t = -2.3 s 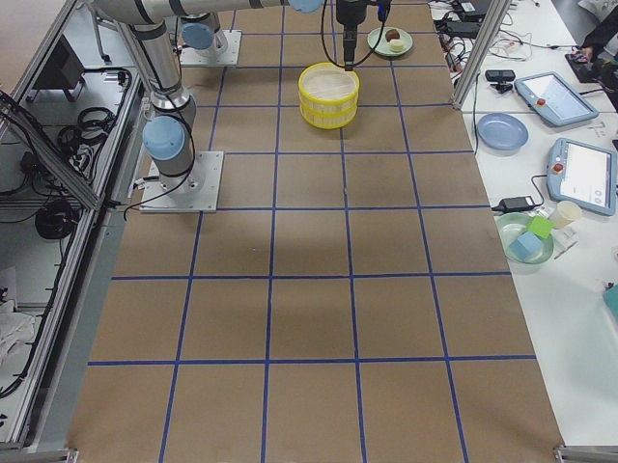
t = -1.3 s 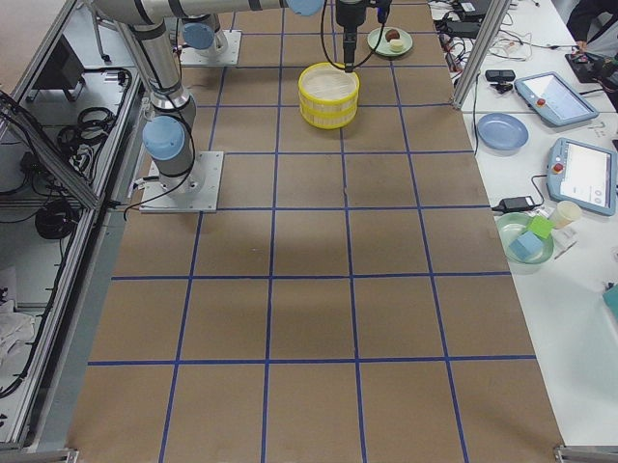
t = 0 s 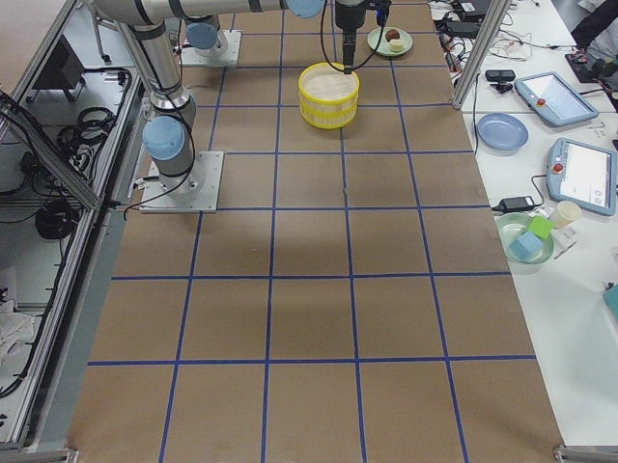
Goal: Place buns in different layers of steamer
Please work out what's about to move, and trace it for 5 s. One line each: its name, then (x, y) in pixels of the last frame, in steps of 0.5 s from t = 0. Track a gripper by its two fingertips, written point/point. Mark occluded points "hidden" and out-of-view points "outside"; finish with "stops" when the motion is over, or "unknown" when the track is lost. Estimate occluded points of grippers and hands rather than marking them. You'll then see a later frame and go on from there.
yellow upper steamer layer: (328, 88) (328, 88) (328, 88) (328, 88) (328, 88) (329, 88) (336, 88) (338, 93) (337, 102) (336, 111) (335, 115)
robot's left gripper: outside outside outside/(351, 0) (376, 4)/(375, 16) (387, 18)/(384, 28) (393, 27)/(390, 37) (393, 37)/(390, 46) (396, 35)/(393, 44) (397, 41)/(393, 50) stops
robot's right gripper: (349, 56)/(348, 75) (348, 57)/(347, 76) (346, 58)/(345, 76) (335, 84)/(335, 98) (330, 100)/(329, 113) (330, 108)/(330, 109) (339, 103)/(339, 104) (342, 118)/(342, 120) (343, 134)/(343, 136) stops

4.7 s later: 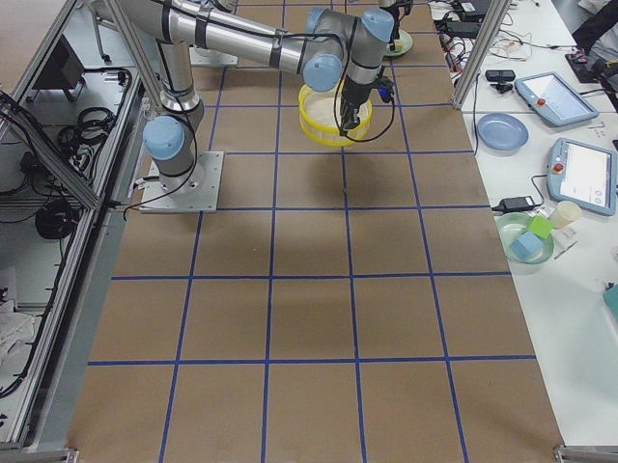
yellow upper steamer layer: (335, 115) (334, 115) (334, 115) (334, 115) (334, 114) (333, 113) (333, 113) (333, 112) (333, 111) (333, 103) (333, 95)
robot's left gripper: (397, 44)/(393, 53) (396, 47)/(394, 53) (396, 44)/(395, 45) (395, 34)/(395, 34) (379, 43)/(379, 43) (354, 66)/(354, 66) (330, 86)/(331, 87) (317, 82)/(322, 91) (319, 75)/(326, 88) (337, 56)/(343, 68) (355, 28)/(360, 40)
robot's right gripper: (342, 135)/(343, 136) (341, 134)/(342, 136) (341, 134)/(342, 136) (341, 134)/(341, 136) (341, 134)/(341, 136) (340, 134)/(341, 136) (339, 132)/(339, 133) (339, 131)/(339, 133) (338, 129)/(338, 131) (335, 117)/(335, 119) (333, 106)/(333, 107)

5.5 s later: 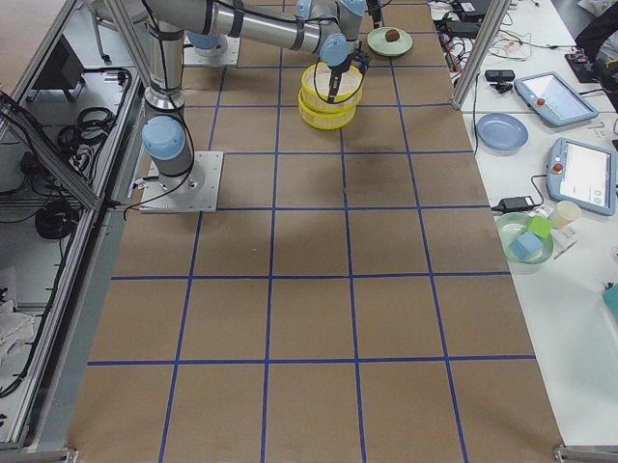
brown bun: (392, 35) (392, 35) (392, 35) (392, 34) (393, 34) (394, 26) (392, 23) (391, 20) (390, 18) stops
robot's left gripper: (372, 20)/(377, 31) (381, 21)/(387, 33) (387, 30)/(393, 40) (387, 38)/(392, 47) (389, 42)/(391, 44) (390, 33)/(391, 35) (389, 30)/(390, 32) (386, 29)/(387, 30) (385, 28)/(386, 29) (384, 26)/(385, 27) (381, 25)/(382, 26)

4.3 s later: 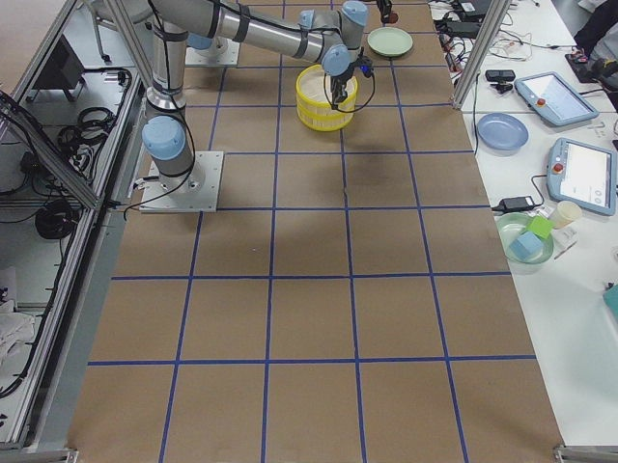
brown bun: (390, 17) (388, 16) (383, 19) (371, 31) (359, 44) (347, 57) (335, 71) (328, 83) (325, 88) stops
robot's left gripper: (385, 26)/(386, 28) (382, 26)/(384, 28) (381, 23)/(382, 24) (379, 23)/(380, 25) (364, 40)/(366, 41) (342, 62)/(343, 64) (328, 75)/(330, 76) (325, 66)/(335, 73) (339, 50)/(349, 57) (347, 15)/(352, 23) outside
robot's right gripper: (334, 109)/(334, 111) (333, 109)/(333, 110) (335, 100)/(338, 107) (342, 61)/(347, 75) (342, 52)/(345, 67) (342, 56)/(345, 72) (340, 57)/(345, 73) (341, 59)/(345, 75) (340, 59)/(345, 75) (346, 54)/(349, 72) (350, 51)/(351, 69)

